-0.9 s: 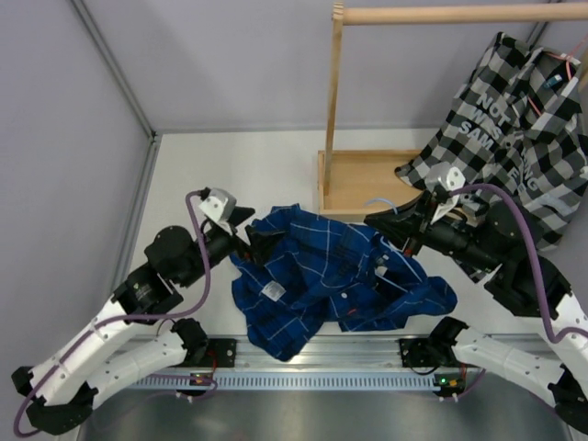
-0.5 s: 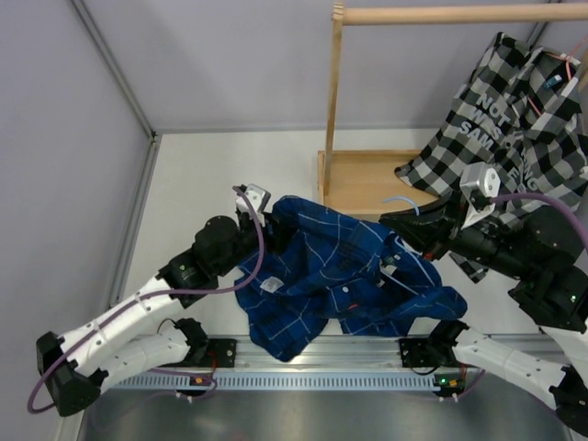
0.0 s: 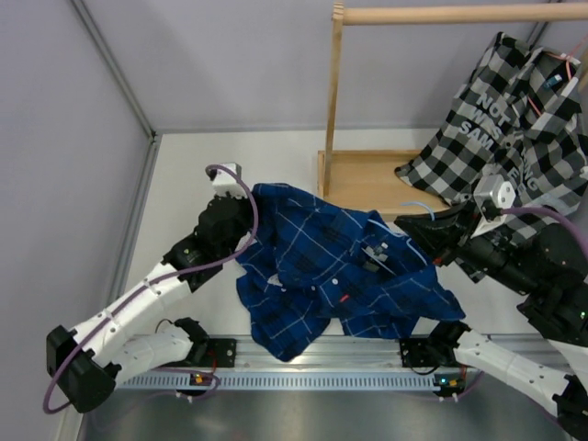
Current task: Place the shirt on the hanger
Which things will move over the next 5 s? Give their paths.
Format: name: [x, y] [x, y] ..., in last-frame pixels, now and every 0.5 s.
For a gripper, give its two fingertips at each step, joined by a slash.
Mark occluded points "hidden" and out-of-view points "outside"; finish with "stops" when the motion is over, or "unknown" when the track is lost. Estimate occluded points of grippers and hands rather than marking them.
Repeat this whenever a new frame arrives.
blue plaid shirt: [334, 270] [334, 268] [333, 267] [334, 272] [331, 290] [331, 292] [331, 294] [329, 293] [331, 293] [334, 292] [355, 278]
light blue hanger: [393, 243] [390, 239] [386, 237] [388, 242] [384, 264] [382, 267] [382, 271] [377, 273] [376, 273] [376, 270] [400, 241]
robot's left gripper: [259, 198]/[259, 198] [268, 202]/[268, 202] [256, 197]/[257, 197] [273, 189]/[294, 207] [350, 214]/[343, 248] [364, 253]/[355, 273] [358, 267]/[358, 268] [352, 266]/[351, 267] [350, 268]/[350, 269] [351, 257]/[349, 264] [309, 187]/[326, 226]
robot's right gripper: [395, 218]/[396, 217] [395, 215]/[396, 214] [387, 212]/[388, 211] [390, 215]/[390, 215] [380, 246]/[381, 245] [377, 249]/[377, 248] [376, 257]/[380, 243] [417, 297]/[426, 270] [401, 305]/[404, 287] [396, 291]/[396, 289] [421, 267]/[422, 265]

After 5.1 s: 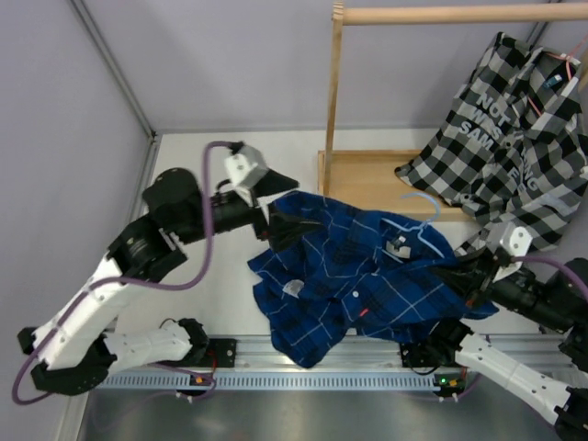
blue plaid shirt: [358, 276] [442, 206] [453, 186] [450, 184] [441, 179] [432, 175] [424, 172] stops
light blue hanger: [404, 237] [507, 138] [508, 114] [481, 113] [467, 97] [454, 82] [443, 73] stops
robot's left gripper: [297, 183]/[318, 221] [235, 228]/[262, 251] [247, 251]/[272, 274] [252, 256]/[275, 280] [249, 256]/[272, 281] [219, 238]/[251, 249] [190, 232]/[225, 231] [180, 232]/[216, 227] [172, 236]/[208, 230] [174, 240]/[209, 235] [176, 240]/[211, 236]
robot's right gripper: [425, 262]/[426, 261] [517, 175]/[519, 174] [543, 110]/[546, 109] [485, 150]/[487, 150] [451, 153]/[453, 153] [454, 93]/[456, 93] [438, 101]/[440, 101] [434, 148]/[476, 148] [436, 227]/[478, 225] [445, 229]/[489, 228] [445, 231]/[490, 230]

